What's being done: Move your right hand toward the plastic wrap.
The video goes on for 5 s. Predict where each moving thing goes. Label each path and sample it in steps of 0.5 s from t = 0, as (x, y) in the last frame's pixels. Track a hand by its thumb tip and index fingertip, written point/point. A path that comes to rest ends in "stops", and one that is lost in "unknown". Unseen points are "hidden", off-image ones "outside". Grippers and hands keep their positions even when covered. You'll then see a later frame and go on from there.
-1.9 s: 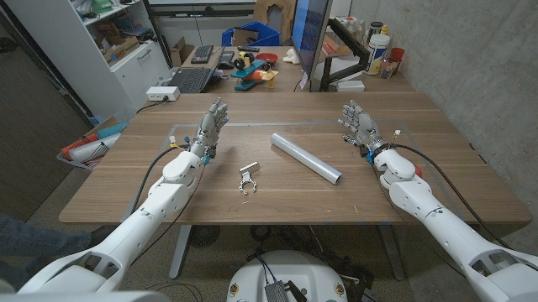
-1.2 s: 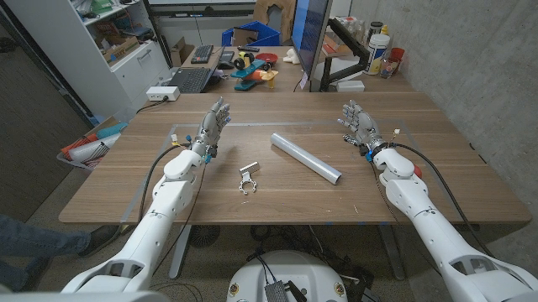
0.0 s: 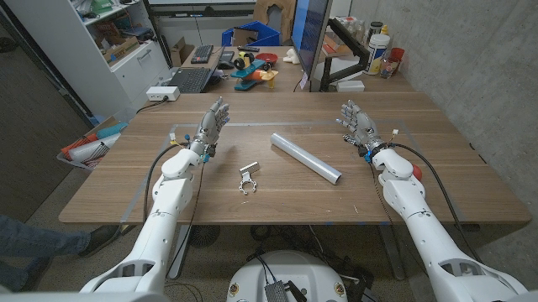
right robot hand: (350, 102)/(342, 107) (349, 100)/(342, 105) (348, 99)/(341, 104) (347, 98)/(339, 101) (344, 96)/(337, 100) (342, 96)/(335, 98) (340, 95)/(332, 96) (337, 94)/(330, 95) (334, 94)/(327, 94) (331, 93)/(324, 93) (326, 94)/(321, 93)

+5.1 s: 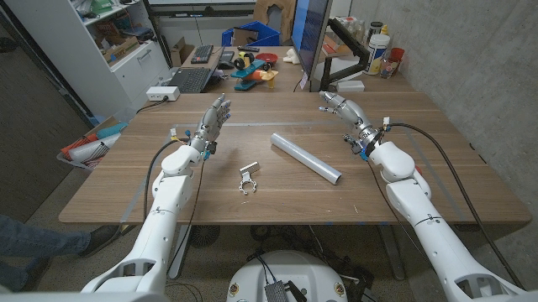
right robot hand: (325, 94)/(320, 93) (321, 96)/(317, 94) (318, 97)/(314, 95) (315, 98)/(312, 95) (312, 101)/(310, 97) (308, 104)/(307, 99) (305, 108)/(304, 103) (303, 111)/(302, 104) (301, 114)/(300, 107) (300, 116)/(299, 109) (298, 120)/(298, 111)

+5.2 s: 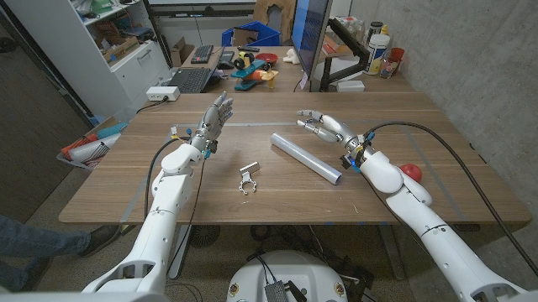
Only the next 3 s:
right robot hand: (298, 122)/(298, 112) (296, 126)/(296, 116) (294, 131)/(295, 120) (292, 135)/(296, 122) (292, 139)/(296, 126) (292, 143)/(297, 130) (292, 146)/(297, 133)

